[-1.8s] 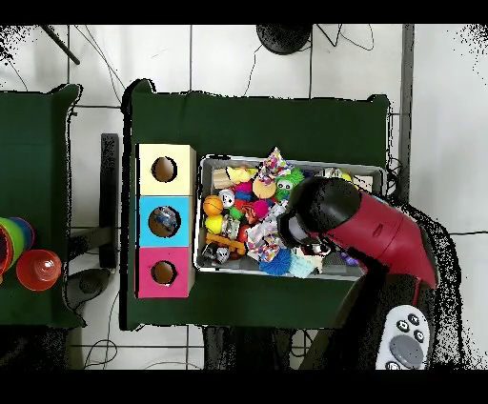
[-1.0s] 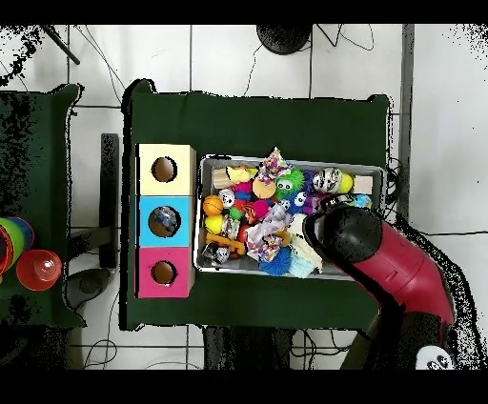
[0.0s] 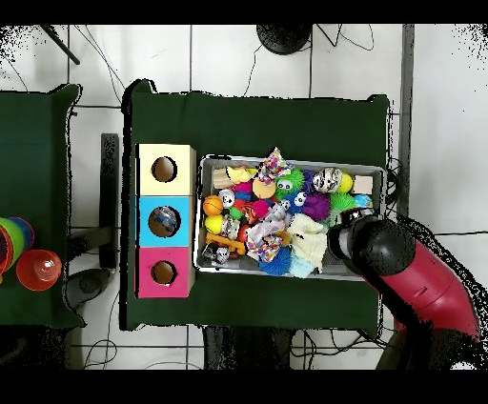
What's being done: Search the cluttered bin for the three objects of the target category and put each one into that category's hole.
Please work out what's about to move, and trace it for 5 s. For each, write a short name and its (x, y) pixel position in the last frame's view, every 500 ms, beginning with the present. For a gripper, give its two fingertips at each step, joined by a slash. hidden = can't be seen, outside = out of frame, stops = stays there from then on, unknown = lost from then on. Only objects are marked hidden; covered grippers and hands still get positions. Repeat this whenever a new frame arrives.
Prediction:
gripper: (360, 222)/(363, 232) (359, 222)/(362, 232) (341, 227)/(344, 236) (314, 239)/(316, 248) (282, 245)/(284, 254) (250, 239)/(251, 248) (233, 235)/(234, 244) (224, 230)/(224, 239) (202, 219)/(202, 228) (185, 215)/(184, 224) (174, 200)/(169, 208)

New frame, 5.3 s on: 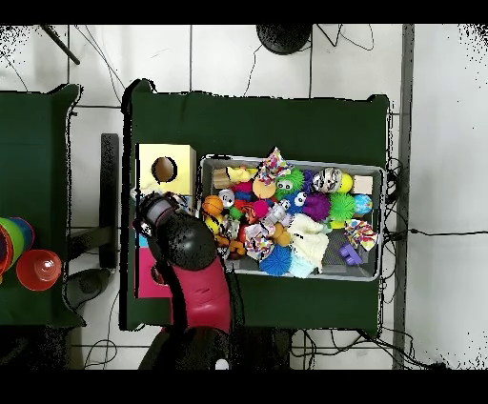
crumpled blue and white paper: (149, 197) (143, 206) (149, 222) (149, 227) (135, 225) (140, 217) (167, 206) (173, 201) (156, 203) (144, 205) (152, 205)
gripper: (160, 203)/(154, 210) (154, 216)/(147, 223) (160, 228)/(154, 236) (160, 233)/(154, 240) (151, 232)/(146, 240) (153, 223)/(148, 231) (179, 211)/(173, 218) (185, 207)/(178, 213) (164, 211)/(157, 217) (153, 213)/(146, 220) (161, 213)/(155, 221)

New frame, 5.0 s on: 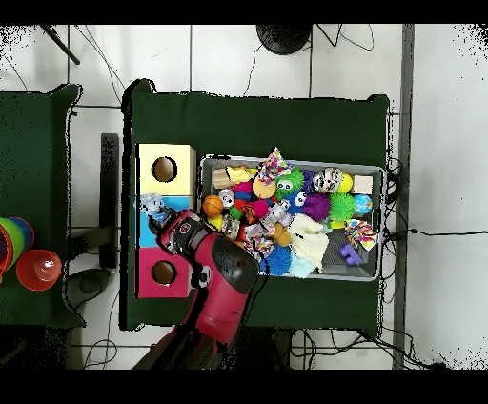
crumpled blue and white paper: (152, 205) (156, 203) (159, 203) (163, 207) (163, 209) (163, 218) (162, 221) stops
gripper: (161, 213)/(155, 221) (166, 209)/(160, 216) (166, 207)/(160, 214) (172, 215)/(167, 222) (172, 216)/(166, 223) (172, 219)/(163, 229) (172, 220)/(162, 232) (164, 224)/(155, 238) (158, 237)/(153, 254) (176, 235)/(171, 253) (193, 228)/(187, 246)

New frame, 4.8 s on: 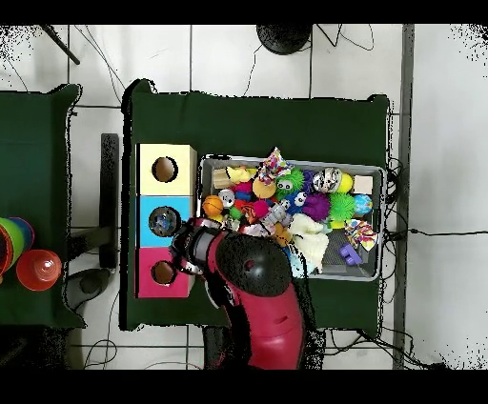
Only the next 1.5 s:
gripper: (185, 230)/(179, 248) (225, 231)/(222, 250) (343, 225)/(344, 244) (405, 221)/(408, 241)

